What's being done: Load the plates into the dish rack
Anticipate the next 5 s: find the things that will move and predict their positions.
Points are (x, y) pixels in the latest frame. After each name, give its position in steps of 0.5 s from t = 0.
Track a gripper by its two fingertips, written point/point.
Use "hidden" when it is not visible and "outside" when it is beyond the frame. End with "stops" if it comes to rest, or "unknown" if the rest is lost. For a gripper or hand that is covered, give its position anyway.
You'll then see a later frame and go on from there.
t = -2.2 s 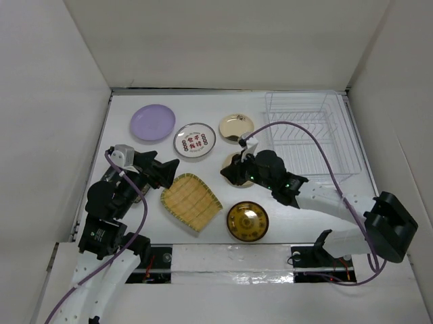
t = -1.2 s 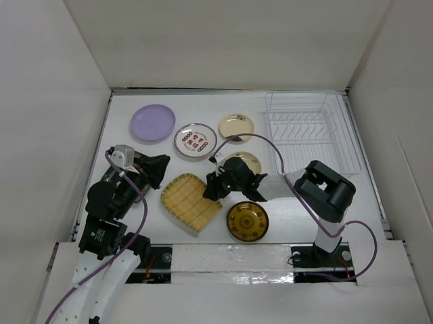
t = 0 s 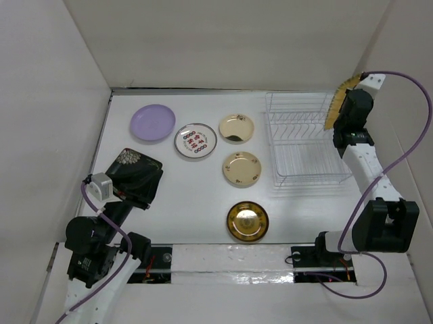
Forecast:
woven bamboo plate: (342, 103) hidden hidden (337, 99) hidden hidden (328, 119) stops
robot's left gripper: (157, 164)/(160, 166) (157, 165)/(160, 167) (159, 164)/(162, 166) (160, 163)/(164, 165) (162, 162)/(165, 164) (162, 162)/(165, 164) (163, 160)/(163, 160) (162, 159)/(162, 159) (166, 158)/(166, 158) stops
robot's right gripper: (358, 99)/(359, 100) (371, 95)/(372, 95) (343, 95)/(344, 95) (345, 91)/(346, 91) (338, 98)/(339, 98) (327, 95)/(341, 92) (210, 98)/(210, 98) (220, 162)/(225, 160) (218, 161)/(229, 158) (212, 144)/(220, 145) (215, 146)/(215, 146)

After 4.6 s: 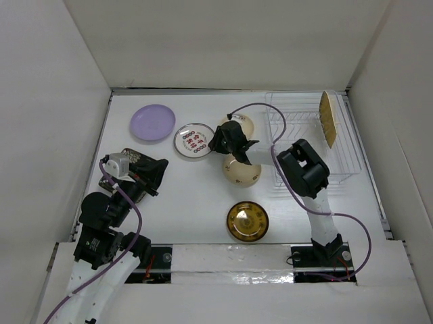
woven bamboo plate: (328, 119) (328, 119) hidden (328, 119) (328, 119) (328, 119) (331, 118) (338, 118) stops
white plate with red characters: (195, 140) (200, 146) (297, 86) (320, 107) (320, 111) (321, 115) (323, 116) (328, 116) stops
amber plate with dark rim: (248, 221) (248, 221) (248, 221) (248, 221) (248, 221) (248, 221) (248, 221) (248, 221) (248, 221) (248, 221) (238, 211)
robot's left gripper: (167, 158)/(167, 158) (167, 159)/(167, 159) (160, 164)/(160, 164) (156, 169)/(156, 169) (156, 169)/(156, 170) (156, 169)/(156, 169) (158, 168)/(158, 168) (161, 167)/(161, 167) (164, 165)/(164, 165) (169, 163)/(169, 163) (171, 160)/(171, 160)
robot's right gripper: (210, 144)/(216, 145) (219, 144)/(219, 144) (311, 97)/(311, 97) (327, 105)/(327, 105) (323, 105)/(323, 105) (323, 106)/(323, 106) (336, 110)/(336, 110) (338, 97)/(352, 102) (283, 140)/(283, 140) (258, 207)/(271, 208) (255, 211)/(255, 211)

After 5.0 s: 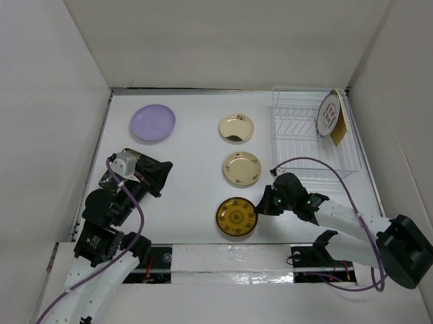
amber plate with dark rim: (237, 217) (258, 127) (327, 98) (332, 105) (326, 114) (322, 117) (322, 117) (322, 117) (322, 117) hidden hidden
cream plate with dark patch: (237, 128) (237, 128) (237, 128) (237, 128) (237, 128) (237, 128) (237, 128) (237, 128) (222, 128) hidden hidden
robot's right gripper: (255, 211)/(255, 211) (281, 128)/(281, 128) (333, 100)/(333, 100) (339, 103)/(339, 103) (327, 115)/(327, 115) (310, 98)/(311, 98) (243, 120)/(257, 120) (245, 115)/(259, 116) (239, 124)/(239, 124) (261, 107)/(261, 107) (345, 97)/(345, 97)

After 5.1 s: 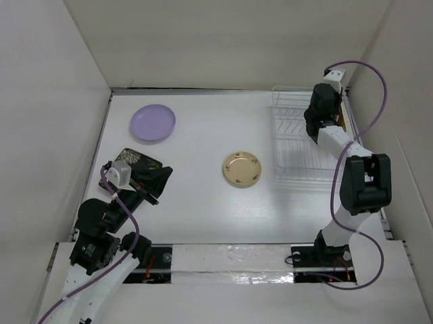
cream plate with dark patch: hidden (323, 107) (315, 116) stops
beige plate with small motifs: (242, 169) (242, 169) (242, 169) (242, 169) (242, 169) (235, 171) (235, 158) (301, 92) (318, 99) (318, 104) (313, 110)
robot's right gripper: (342, 99)/(342, 99) (330, 101)/(330, 101) (308, 104)/(313, 104) (234, 142)/(243, 135) (237, 154)/(249, 145) (237, 158)/(240, 156) (228, 152)/(228, 152) (324, 92)/(324, 92) (331, 97)/(331, 97) (323, 101)/(323, 101) (305, 98)/(318, 101)

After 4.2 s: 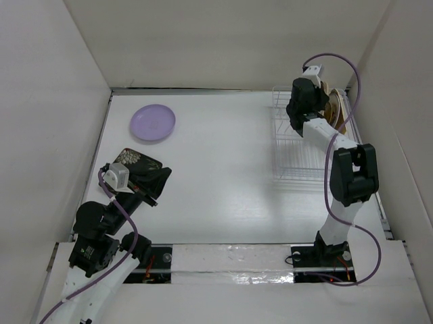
beige plate with small motifs: (321, 100) (316, 106) (310, 112) (306, 117) stops
purple plate: (153, 122) (153, 122) (153, 122) (153, 122) (153, 122) (155, 125) (197, 118) (276, 94) (314, 92) (317, 98) (316, 98)
robot's left gripper: (170, 166)/(170, 166) (171, 166)/(171, 166) (174, 162)/(174, 162) (175, 158)/(175, 158) (172, 157)/(172, 157) (166, 158)/(166, 158) (167, 158)/(167, 158) (171, 165)/(171, 165) stops
robot's right gripper: (330, 97)/(330, 97) (317, 106)/(322, 106) (280, 87)/(281, 87) (178, 110)/(194, 111) (171, 121)/(181, 127) (172, 133)/(173, 133) (194, 124)/(194, 124) (321, 89)/(321, 89) (331, 97)/(331, 97) stops

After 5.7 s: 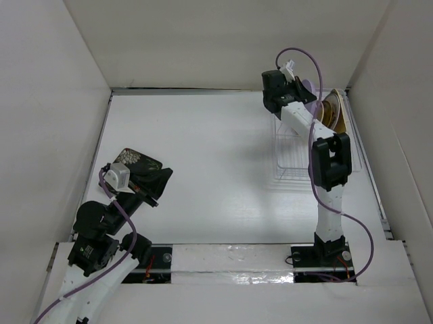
purple plate: (306, 103) (301, 111) stops
black square floral plate: (131, 176) (131, 176) (131, 176) (131, 176) (164, 149) (207, 117) (249, 84) (295, 83) (298, 94) (291, 99) (288, 106)
robot's left gripper: (172, 167)/(172, 167) (172, 164)/(172, 164) (159, 157)/(159, 157) (154, 154)/(154, 154) (155, 155)/(155, 155) (154, 157)/(154, 157) (153, 159)/(153, 159) (155, 161)/(155, 161) (155, 160)/(155, 160) (158, 159)/(158, 159) (159, 159)/(159, 159)
robot's right gripper: (318, 97)/(318, 97) (293, 92)/(298, 91) (183, 142)/(192, 140) (154, 167)/(163, 166) (151, 171)/(153, 171) (169, 165)/(170, 165) (265, 90)/(267, 91) (318, 74)/(320, 75) (310, 84)/(313, 84) (301, 81)/(303, 82) (291, 113)/(301, 116)

